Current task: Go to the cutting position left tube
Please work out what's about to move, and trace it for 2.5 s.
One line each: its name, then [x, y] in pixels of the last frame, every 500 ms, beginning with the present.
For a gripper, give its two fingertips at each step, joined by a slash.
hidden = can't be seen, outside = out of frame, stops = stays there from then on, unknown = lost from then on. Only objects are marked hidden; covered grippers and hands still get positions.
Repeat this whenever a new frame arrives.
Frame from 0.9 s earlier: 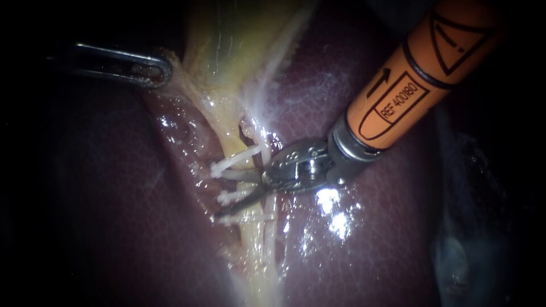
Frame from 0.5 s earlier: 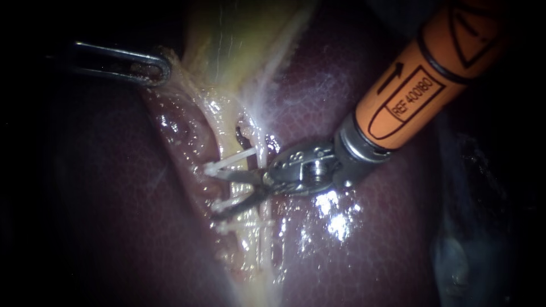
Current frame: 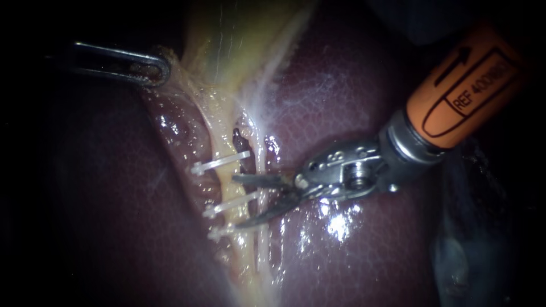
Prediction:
yellow tube (cystic duct): [234, 194] [233, 194] [230, 194] [221, 194] [216, 192] [211, 191]
white surgical clip: [220, 162] [219, 163] [218, 163] [209, 163] [204, 160] [199, 157]
white surgical clip: [229, 204] [228, 205] [225, 206] [219, 207] [214, 207] [209, 207]
white surgical clip: [235, 229] [235, 230] [232, 232] [226, 233] [223, 233] [218, 232]
right gripper: [232, 177]/[235, 226] [248, 160]/[241, 199] [217, 176]/[218, 209] [184, 179]/[193, 213] [165, 176]/[178, 210] [153, 175]/[166, 212]

